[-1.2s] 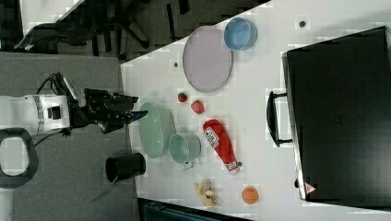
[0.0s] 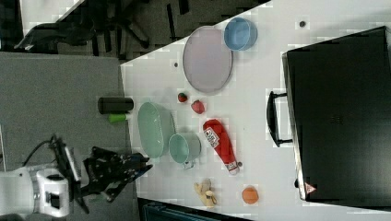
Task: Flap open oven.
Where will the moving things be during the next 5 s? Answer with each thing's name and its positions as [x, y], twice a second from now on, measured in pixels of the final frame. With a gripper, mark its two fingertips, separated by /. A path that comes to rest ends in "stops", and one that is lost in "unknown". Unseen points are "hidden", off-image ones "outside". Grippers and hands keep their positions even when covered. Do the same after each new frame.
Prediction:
oven door with black handle: [289, 121] [289, 121] [289, 121] [289, 121] [289, 121] [287, 119] [283, 118] [275, 117] stops
black robot gripper: [150, 159]/[153, 165] [186, 145]/[190, 150] [231, 134]/[232, 138] [273, 124]/[272, 127] [290, 123]/[288, 126] [288, 122]/[286, 124] [280, 121]/[278, 123] [261, 120]/[260, 122] [265, 122]/[263, 124] [251, 121]/[250, 124] [209, 122]/[209, 125]

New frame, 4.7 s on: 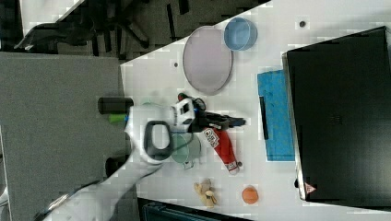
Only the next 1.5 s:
black robot gripper: [246, 121]/[244, 123] [180, 122]/[182, 127] [132, 123]/[136, 130] [137, 124]/[140, 131]

